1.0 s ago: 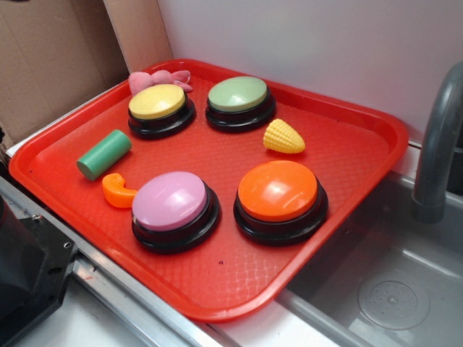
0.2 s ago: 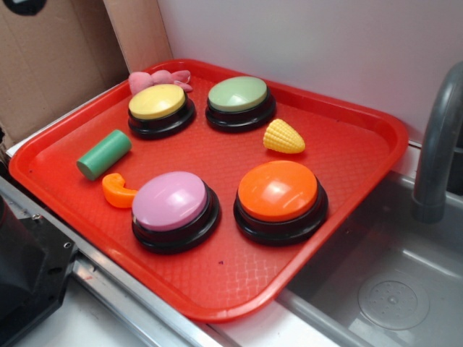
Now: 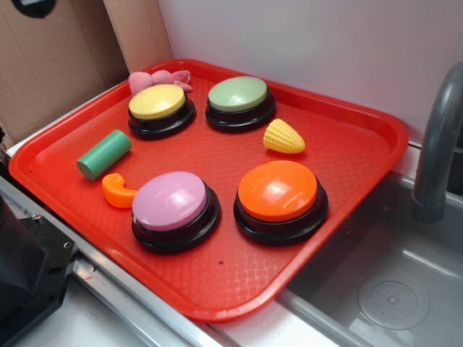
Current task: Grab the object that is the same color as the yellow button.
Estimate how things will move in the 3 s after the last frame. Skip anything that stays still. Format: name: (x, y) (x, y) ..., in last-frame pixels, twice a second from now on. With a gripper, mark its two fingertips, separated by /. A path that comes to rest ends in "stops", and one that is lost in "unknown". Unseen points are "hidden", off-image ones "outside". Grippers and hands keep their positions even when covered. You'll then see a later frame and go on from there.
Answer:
robot's right gripper: outside/(58, 6) (163, 3)/(137, 34) (242, 49)/(207, 83) (279, 89)/(250, 124) (294, 118)/(268, 150) (297, 126)/(275, 154) (292, 130)/(277, 150)

